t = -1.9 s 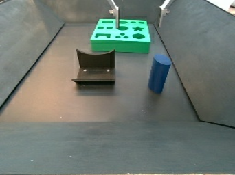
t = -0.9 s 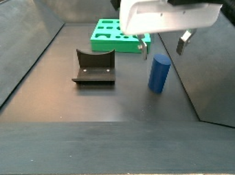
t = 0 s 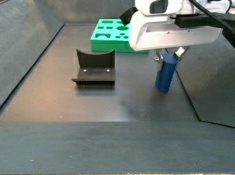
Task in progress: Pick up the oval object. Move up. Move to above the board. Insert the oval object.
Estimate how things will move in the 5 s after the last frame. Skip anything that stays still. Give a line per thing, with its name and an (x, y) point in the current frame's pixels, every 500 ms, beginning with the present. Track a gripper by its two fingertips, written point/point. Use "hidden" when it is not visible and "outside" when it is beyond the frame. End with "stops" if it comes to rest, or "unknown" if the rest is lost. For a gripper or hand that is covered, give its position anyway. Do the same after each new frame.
blue oval peg: (166, 72) (167, 71) (169, 65) (174, 49) (179, 31) (183, 12) hidden hidden hidden hidden hidden
gripper: (160, 69)/(172, 67) (161, 68)/(174, 66) (162, 60)/(176, 59) (166, 46)/(180, 45) (170, 24)/(187, 23) outside outside outside outside outside outside

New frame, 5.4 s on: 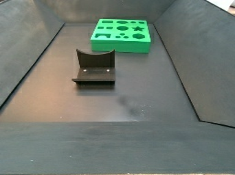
blue oval peg: hidden hidden hidden hidden (127, 0) (126, 1) (123, 2) (123, 3) (123, 4) stops
gripper: outside outside outside outside outside outside outside outside outside outside outside/(121, 1)

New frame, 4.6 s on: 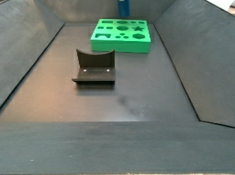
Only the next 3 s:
blue oval peg: (124, 5) (123, 6) (123, 8) (123, 11) (123, 12) (122, 12) (120, 16)
gripper: outside outside/(121, 1) (123, 1)/(120, 3) (123, 5)/(120, 7) (123, 5)/(120, 8) (123, 5)/(120, 8) (120, 10)/(118, 13)

